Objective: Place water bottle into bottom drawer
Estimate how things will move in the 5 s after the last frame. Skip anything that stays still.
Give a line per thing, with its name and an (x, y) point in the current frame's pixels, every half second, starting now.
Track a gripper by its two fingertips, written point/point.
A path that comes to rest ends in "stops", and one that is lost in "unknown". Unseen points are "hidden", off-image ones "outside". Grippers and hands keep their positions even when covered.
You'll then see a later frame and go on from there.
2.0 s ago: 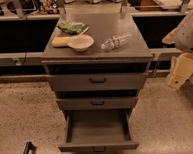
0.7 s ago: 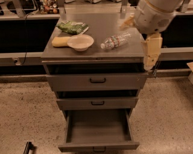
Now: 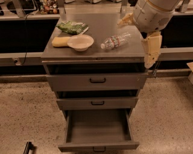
robot gripper with yellow fingers: (118, 25)/(147, 67) (119, 17)/(149, 54) (121, 16)/(148, 49) (123, 18)/(146, 47) (119, 26)/(139, 51) (114, 30)/(133, 53) (110, 34)/(125, 53) (112, 37)/(120, 49) (111, 36)/(118, 47) (111, 35)/(117, 46) (113, 34)/(119, 45)

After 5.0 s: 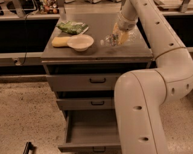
clear plastic water bottle: (119, 39) (122, 37) (123, 41) (120, 47) (118, 52) (115, 56) (113, 60) (115, 75) (117, 91) (116, 102) (112, 109)
robot gripper with yellow fingers: (113, 34)/(119, 45) (117, 32)/(119, 44) (119, 36)/(118, 47) (117, 41)/(116, 52) (115, 46)/(113, 56) (113, 50)/(111, 60) (110, 55)/(108, 64) (112, 70)/(111, 79) (114, 85)/(113, 95) (113, 97)/(112, 106) (109, 103)/(108, 112)

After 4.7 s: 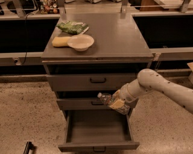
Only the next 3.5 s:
clear plastic water bottle: (114, 103) (111, 111) (109, 115) (107, 119) (107, 125) (105, 130) stops
robot gripper with yellow fingers: (111, 98)/(110, 107) (108, 106)/(107, 115) (106, 110)/(106, 119) (104, 115)/(104, 123) (104, 122)/(104, 130) (103, 127)/(103, 135) (101, 128)/(102, 135) (101, 128)/(101, 134)

